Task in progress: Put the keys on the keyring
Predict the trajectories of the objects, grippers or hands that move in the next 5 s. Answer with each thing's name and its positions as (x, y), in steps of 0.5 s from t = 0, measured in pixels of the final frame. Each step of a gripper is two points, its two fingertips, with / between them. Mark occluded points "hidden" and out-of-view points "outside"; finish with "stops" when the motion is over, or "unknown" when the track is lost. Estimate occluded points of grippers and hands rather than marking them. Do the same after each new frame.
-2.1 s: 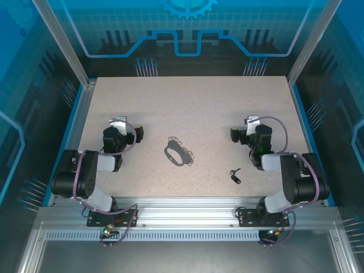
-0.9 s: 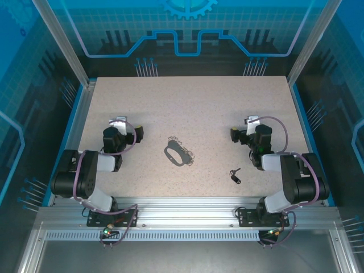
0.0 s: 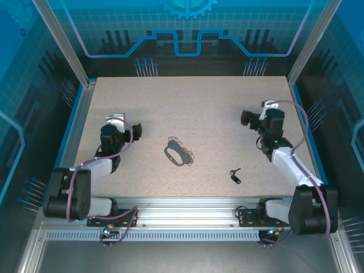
robot's left gripper: (118, 123)/(137, 124) (120, 123)/(140, 119) (130, 149)/(149, 143) (131, 152)/(149, 145) stops
robot's right gripper: (247, 112)/(267, 116) (221, 135)/(235, 135) (191, 172)/(202, 168) (181, 170)/(190, 167) (183, 165)/(190, 163) (183, 166)/(190, 163) (183, 163)/(190, 159) (183, 162)/(191, 158) (186, 162)/(191, 160) (187, 164)/(192, 161) (187, 161)/(191, 158)

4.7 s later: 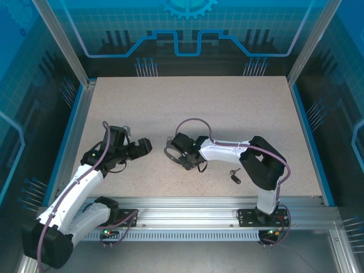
robot's right gripper: (188, 164)/(193, 161) (185, 160)/(189, 157) (187, 157)/(187, 157) (185, 151)/(186, 151) (189, 156)/(197, 155) (189, 162)/(198, 160) (185, 161)/(194, 159) (183, 155)/(191, 153) (189, 161)/(198, 157) (187, 165)/(195, 161) (187, 161)/(194, 157)

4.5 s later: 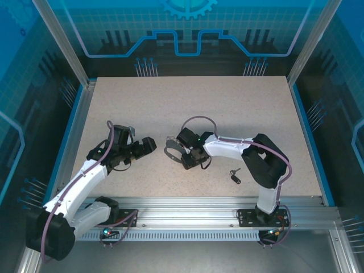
metal key organizer with rings: (179, 150) (179, 150) (180, 150) (180, 150) (180, 150) (181, 150) (183, 146) (183, 138) (187, 112) (194, 96) (195, 91)
robot's left gripper: (138, 154)/(154, 146) (138, 155)/(154, 147) (138, 156)/(154, 147) (138, 156)/(154, 147) (138, 156)/(154, 147) (138, 156)/(154, 147) (141, 147)/(156, 138) (148, 125)/(160, 118) (164, 104)/(172, 98) (181, 86)/(188, 83) (188, 75)/(193, 74)
robot's right gripper: (188, 165)/(196, 161) (187, 161)/(194, 157) (186, 158)/(194, 153) (187, 157)/(193, 154) (191, 156)/(194, 155) (193, 153)/(193, 153) (187, 139)/(187, 139) (184, 123)/(184, 123) (197, 99)/(197, 99) (201, 74)/(201, 74) (200, 71)/(200, 71)

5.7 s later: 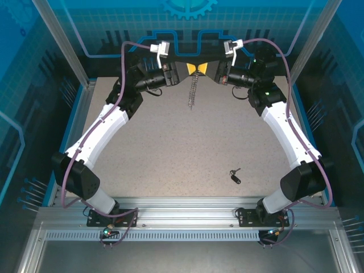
metal key organizer with rings: (193, 90) (192, 89) (192, 91) (188, 94) (201, 93) (189, 92) (192, 91) (194, 89) (192, 89) (190, 89) (195, 80)
robot's left gripper: (192, 70)/(195, 68) (193, 70)/(195, 68) (195, 70)/(196, 68) (195, 72)/(196, 72) (197, 73)/(197, 73) (192, 72)/(192, 72) (190, 71)/(190, 71) (188, 72)/(189, 72) (188, 72)/(188, 72) (188, 72)/(188, 72) (184, 62)/(189, 63)
robot's right gripper: (200, 68)/(200, 68) (200, 67)/(200, 67) (199, 68)/(199, 68) (198, 70)/(198, 70) (213, 67)/(214, 70) (212, 79)/(213, 82) (201, 80)/(202, 82) (196, 74)/(197, 76) (194, 70)/(195, 72) (191, 70)/(192, 71) (199, 62)/(199, 62)

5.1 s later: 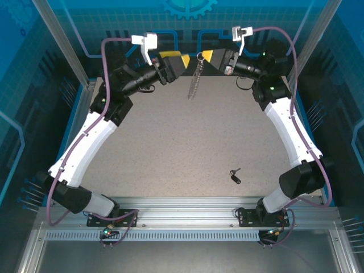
metal key organizer with rings: (196, 78) (192, 71) (198, 63) (192, 67) (187, 70) (188, 68) (192, 66) (190, 69) (188, 71) (177, 73) (176, 74)
robot's left gripper: (180, 54)/(188, 57) (177, 38)/(188, 44) (181, 38)/(186, 38) (187, 40)/(189, 40) (189, 44)/(190, 44) (191, 47)/(192, 47) (191, 47)/(192, 47) (191, 45)/(191, 45) (187, 49)/(187, 49) (174, 50)/(174, 51) (170, 55)/(170, 55)
robot's right gripper: (204, 55)/(204, 55) (203, 45)/(203, 45) (200, 41)/(200, 41) (196, 43)/(196, 43) (195, 43)/(195, 43) (195, 42)/(195, 42) (194, 43)/(194, 43) (194, 43)/(194, 43) (217, 52)/(220, 56) (219, 80)/(225, 87) (220, 101)/(229, 109)

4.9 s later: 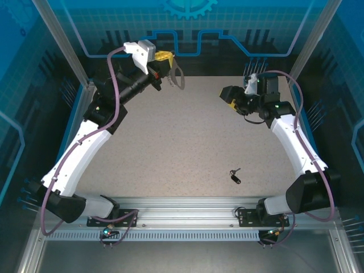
metal key organizer with rings: (176, 73) (176, 78) (176, 86) (175, 85) (178, 86) (176, 88) (175, 88) (177, 87) (180, 89) (181, 92) (183, 93)
key with black tag: (235, 176) (235, 176) (235, 176) (235, 176) (235, 176) (235, 176) (229, 171) (214, 152) (211, 115) (209, 86) (202, 81)
robot's left gripper: (171, 55)/(171, 55) (170, 60)/(171, 60) (172, 65)/(173, 65) (173, 68)/(173, 68) (173, 68)/(173, 68) (173, 68)/(173, 68) (172, 68)/(173, 68) (173, 69)/(173, 69) (174, 69)/(174, 69) (177, 73)/(177, 73) (182, 73)/(182, 73)
robot's right gripper: (220, 95)/(228, 103) (225, 135)/(236, 142) (226, 161)/(236, 164) (226, 170)/(233, 171) (228, 174)/(234, 174) (229, 174)/(234, 174) (230, 171)/(230, 171) (213, 154)/(213, 154) (214, 108)/(214, 108) (213, 73)/(213, 73) (203, 72)/(203, 72)

